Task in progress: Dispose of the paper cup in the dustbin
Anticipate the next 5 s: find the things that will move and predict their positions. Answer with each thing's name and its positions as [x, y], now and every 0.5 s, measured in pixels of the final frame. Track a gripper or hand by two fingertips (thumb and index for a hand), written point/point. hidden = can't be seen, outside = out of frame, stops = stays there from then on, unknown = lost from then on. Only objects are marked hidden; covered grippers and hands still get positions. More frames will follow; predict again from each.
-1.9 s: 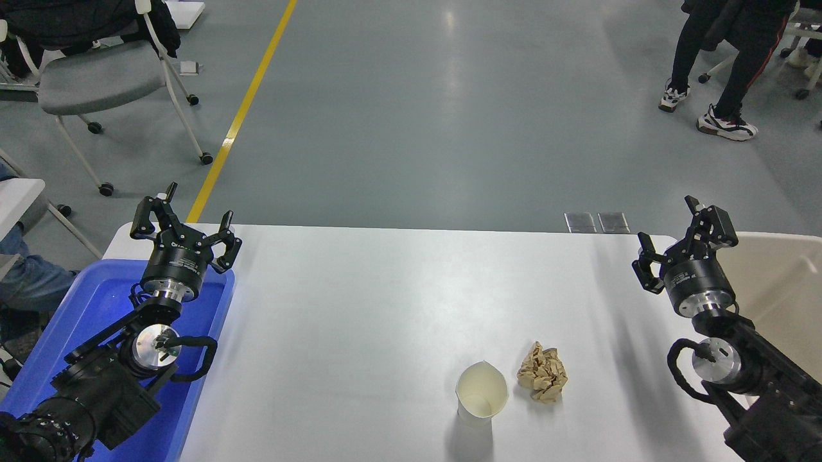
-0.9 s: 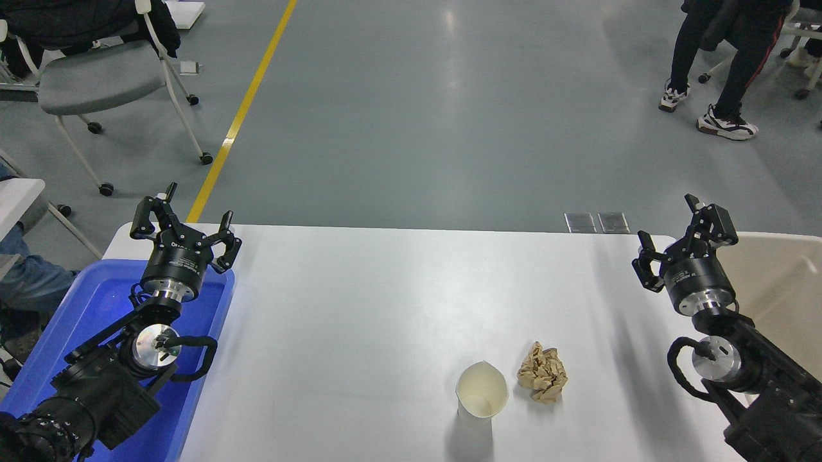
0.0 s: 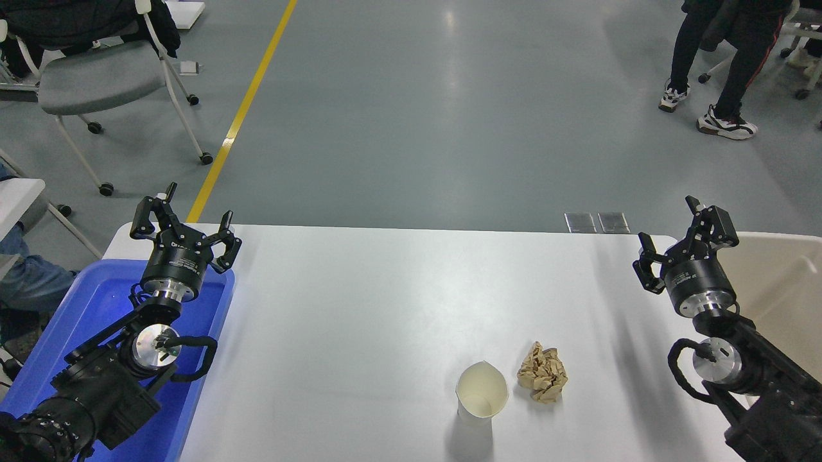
bystander's hand: outside outside outside outside [787, 59]/[772, 71] [742, 31]/[725, 45] [701, 16]/[685, 24] [682, 19]/[671, 18] [743, 63]/[740, 73] outside outside
robot's right gripper: [692, 195]/[648, 228] [692, 194]/[647, 226] [651, 200]/[617, 239] [599, 181]/[589, 226] [543, 208]/[571, 237] [488, 274]/[532, 270] [469, 349]/[506, 317] [478, 385]/[510, 347] [481, 388]/[497, 367] [487, 378]/[487, 378] [482, 379]/[482, 379]

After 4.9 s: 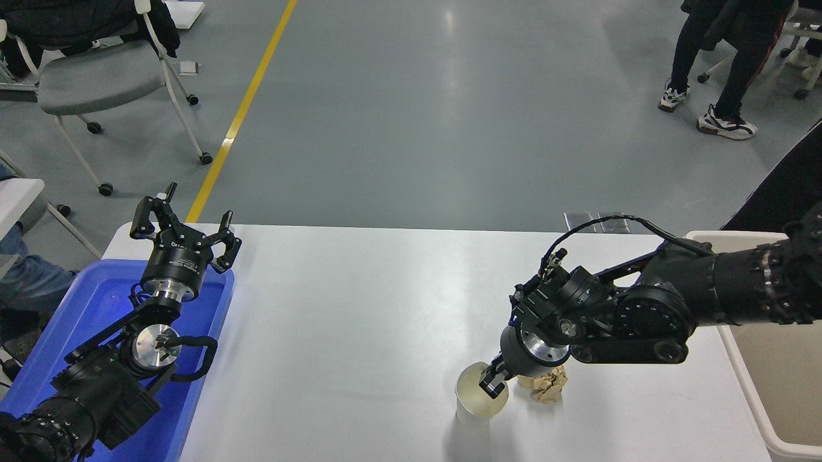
white paper cup: [480, 395] [489, 344] [499, 300] [518, 279] [567, 240] [658, 190] [746, 185] [785, 232] [804, 281] hidden [816, 334]
robot's right gripper: [483, 381]/[483, 381] [488, 329]/[488, 329] [504, 284]/[504, 284] [517, 268]/[517, 268] [575, 227]/[575, 227] [683, 177]/[683, 177] [772, 190]/[772, 190] outside outside outside outside

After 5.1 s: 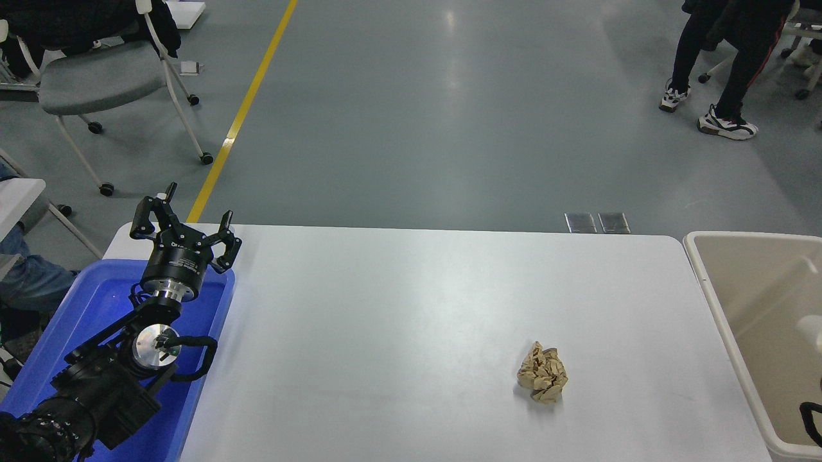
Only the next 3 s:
white paper cup: [816, 334] [752, 383] hidden hidden hidden hidden hidden
robot's right gripper: outside outside outside [793, 249]/[776, 297] [759, 165]/[719, 211] [709, 176]/[667, 216] [680, 189]/[642, 227]

